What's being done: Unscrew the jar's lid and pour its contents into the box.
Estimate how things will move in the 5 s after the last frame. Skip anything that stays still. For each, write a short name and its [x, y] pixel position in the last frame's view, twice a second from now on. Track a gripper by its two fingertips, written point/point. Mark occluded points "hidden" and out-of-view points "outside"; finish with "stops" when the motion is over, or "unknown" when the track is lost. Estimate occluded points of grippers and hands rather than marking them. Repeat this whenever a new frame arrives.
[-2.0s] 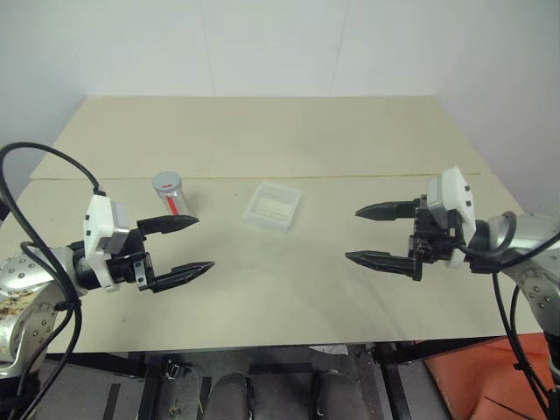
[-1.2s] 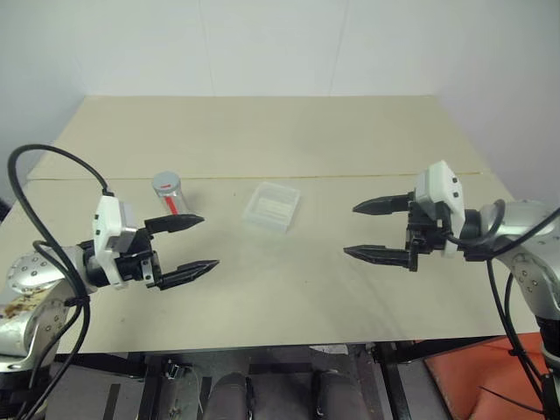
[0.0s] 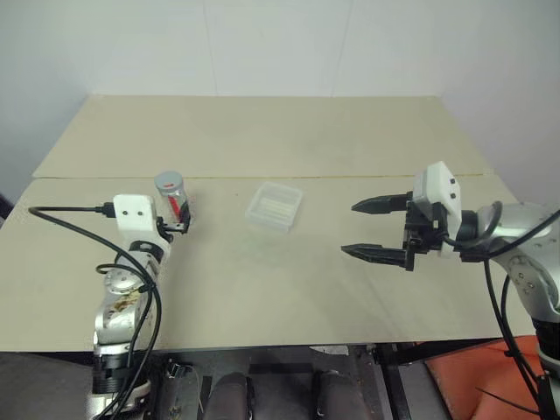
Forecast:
silver jar with red stripe: [175, 201] [175, 201] [179, 200] [183, 199] [196, 189] [226, 210] [241, 217] [239, 219] [247, 252] [228, 249] [224, 241]
grey lid with red mark: [167, 182] [167, 182] [172, 181] [177, 180] [191, 168] [220, 186] [236, 193] [235, 196] [242, 233] [223, 228] [218, 218]
left gripper: [147, 198]/[186, 199] [157, 186]/[196, 187] [164, 185]/[195, 186] [170, 184]/[193, 185] [190, 172]/[215, 181] [231, 192]/[247, 213] [248, 196]/[262, 220] [246, 199]/[260, 224] [255, 237]/[263, 267] [242, 230]/[250, 260] [234, 221]/[245, 248]
right gripper: [351, 208]/[340, 248] [349, 209]/[339, 250] [348, 210]/[339, 252] [347, 211]/[339, 254] [326, 193]/[316, 241] [261, 168]/[248, 213] [239, 168]/[217, 204] [229, 178]/[214, 206] [224, 215]/[236, 255] [220, 193]/[235, 245] [230, 178]/[228, 226]

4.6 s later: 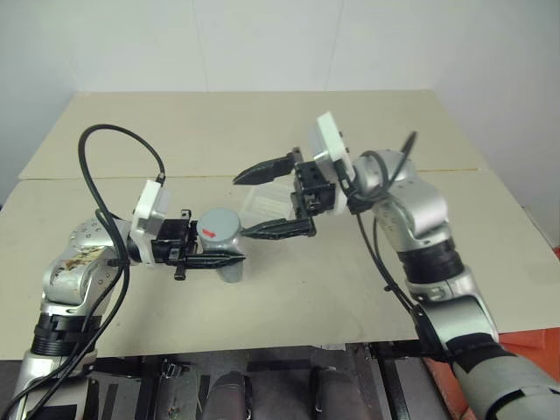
silver jar with red stripe: [224, 249] [224, 239] [223, 229] [223, 223] [224, 223] [226, 223] [236, 220] [235, 221] [231, 224] [227, 224] [231, 221]
grey lid with red mark: [219, 227] [218, 216] [217, 206] [216, 199] [218, 199] [220, 199] [231, 198] [230, 198] [226, 201] [221, 202] [226, 198]
left gripper: [237, 228]/[246, 257] [233, 219]/[244, 246] [229, 210]/[243, 235] [226, 204]/[241, 227] [229, 204]/[244, 227] [231, 204]/[248, 227] [239, 202]/[255, 225] [238, 203]/[254, 226] [234, 205]/[250, 229] [232, 206]/[249, 229] [236, 201]/[253, 225]
right gripper: [233, 182]/[240, 233] [229, 178]/[225, 225] [226, 173]/[209, 217] [229, 170]/[207, 212] [250, 167]/[229, 206] [271, 165]/[251, 201] [234, 170]/[213, 212] [226, 167]/[202, 205] [240, 171]/[217, 208] [274, 166]/[251, 199] [265, 162]/[242, 197]

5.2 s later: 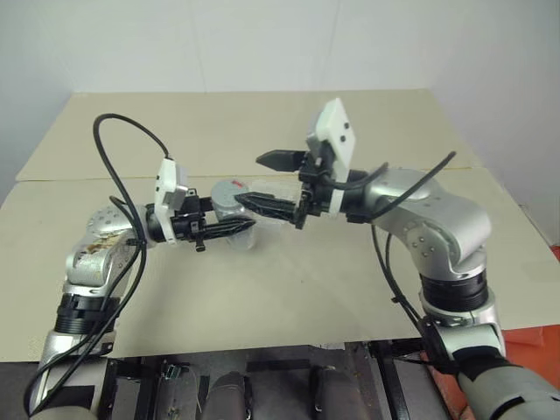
silver jar with red stripe: [235, 219] [238, 220] [234, 221] [229, 223] [226, 225] [231, 222] [235, 222] [235, 222] [235, 223] [237, 231] [235, 253]
grey lid with red mark: [230, 196] [234, 197] [229, 199] [224, 201] [221, 203] [226, 200] [230, 199] [231, 199] [231, 201] [233, 210] [244, 184]
left gripper: [241, 199]/[256, 221] [243, 201]/[258, 225] [240, 203]/[255, 226] [236, 204]/[251, 228] [233, 206]/[248, 230] [236, 204]/[251, 228] [239, 204]/[254, 227] [240, 204]/[255, 228] [240, 204]/[255, 228] [244, 213]/[258, 238] [243, 235]/[254, 262]
right gripper: [255, 160]/[234, 197] [222, 167]/[200, 205] [241, 165]/[219, 200] [259, 162]/[237, 195] [275, 162]/[253, 194] [257, 169]/[239, 207] [232, 174]/[212, 214] [228, 176]/[208, 215] [226, 181]/[211, 213] [222, 192]/[215, 224] [232, 165]/[227, 201]

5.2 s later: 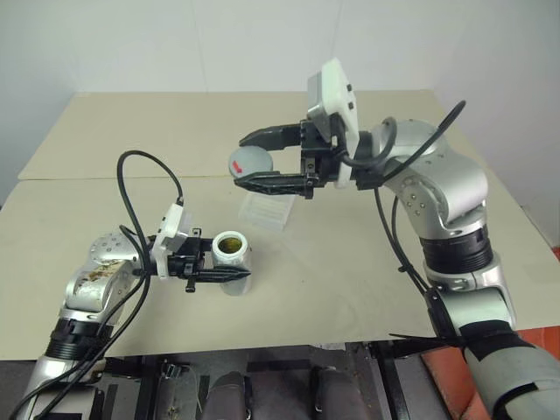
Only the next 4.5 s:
silver jar with red stripe: [233, 263] [210, 213] [208, 193] [217, 144] [253, 125] [257, 148] [230, 154] [215, 176] [208, 193] [206, 194]
grey lid with red mark: [250, 164] [314, 165] [335, 201] [344, 215] stops
left gripper: [240, 247]/[251, 273] [214, 196]/[232, 218] [211, 177]/[231, 197] [223, 128]/[235, 152] [272, 120]/[258, 138] [277, 147]/[262, 160] [238, 144]/[238, 158] [203, 165]/[229, 169] [194, 188]/[223, 193] [171, 214]/[212, 221]
right gripper: [239, 144]/[234, 181] [313, 152]/[297, 170] [336, 184]/[315, 203] [336, 185]/[320, 212] [334, 181]/[321, 210] [331, 179]/[317, 209] [330, 179]/[316, 209] [330, 180]/[316, 209] [330, 183]/[316, 212] [333, 189]/[318, 219]

